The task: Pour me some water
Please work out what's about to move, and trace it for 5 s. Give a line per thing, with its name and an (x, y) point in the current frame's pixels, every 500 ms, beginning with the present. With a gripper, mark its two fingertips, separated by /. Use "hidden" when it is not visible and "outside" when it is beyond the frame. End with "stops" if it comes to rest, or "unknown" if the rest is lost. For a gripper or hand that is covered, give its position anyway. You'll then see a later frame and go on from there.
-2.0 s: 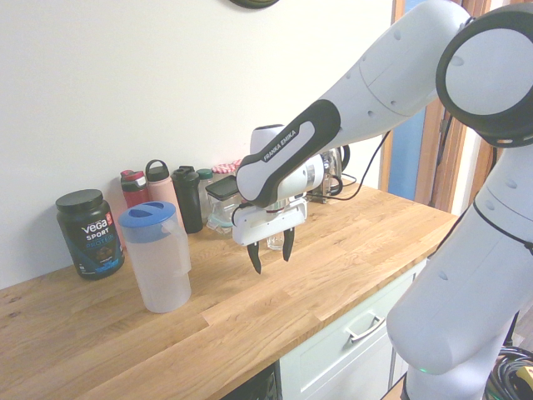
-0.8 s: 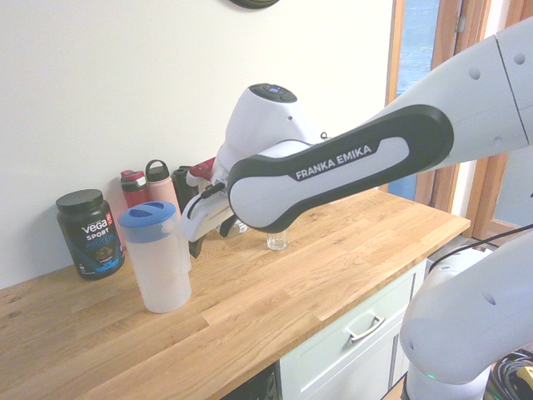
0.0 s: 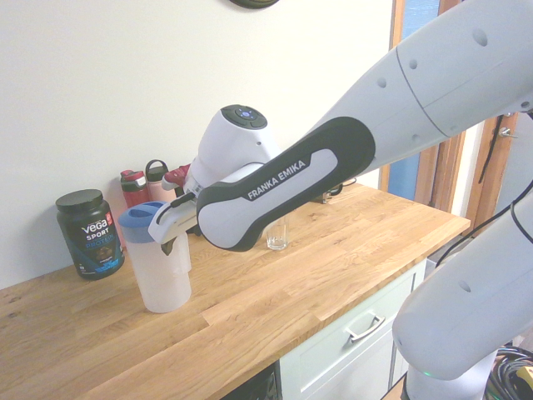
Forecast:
translucent pitcher with blue lid: (157, 257) (157, 257) (157, 257) (157, 256) (164, 254) (199, 247) (266, 223) (332, 208) (362, 207) (355, 197) (333, 199)
robot gripper: (167, 255)/(197, 236) (161, 255)/(190, 237) (164, 254)/(185, 241) (170, 251)/(177, 245) (179, 247)/(183, 244) (213, 236)/(218, 233) (280, 208)/(285, 205) (350, 192)/(356, 189) (380, 193)/(386, 190) (372, 181)/(377, 178) (347, 182)/(352, 180)

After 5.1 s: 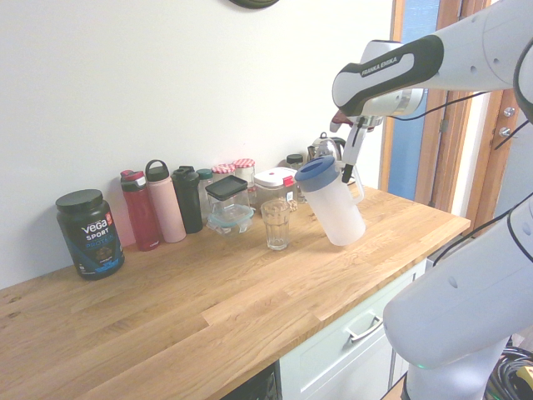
translucent pitcher with blue lid: (331, 199) (333, 198) (328, 189) (325, 188) (327, 189) (340, 192) (333, 194) (330, 184) (314, 169) (267, 195) (211, 235)
robot gripper: (344, 183)/(348, 181) (341, 181)/(344, 178) (332, 174)/(336, 172) (323, 172)/(327, 169) (326, 173)/(331, 170) (349, 175)/(355, 172) (347, 178)/(352, 175) (344, 177)/(349, 174) (329, 163)/(334, 160) (281, 190)/(286, 186) (223, 232)/(228, 229)

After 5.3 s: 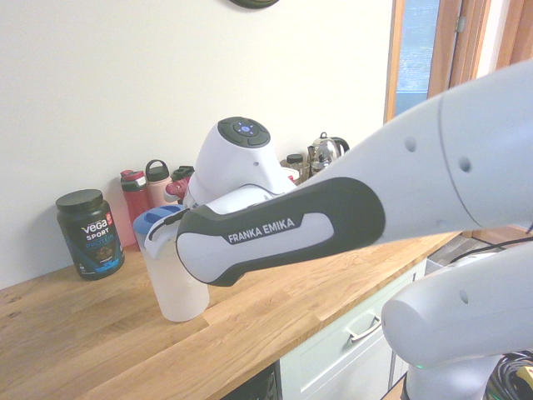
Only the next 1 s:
translucent pitcher with blue lid: (173, 262) (160, 257) (159, 257)
robot gripper: (185, 261)/(190, 258) (170, 254)/(175, 250) (172, 259)/(182, 252)

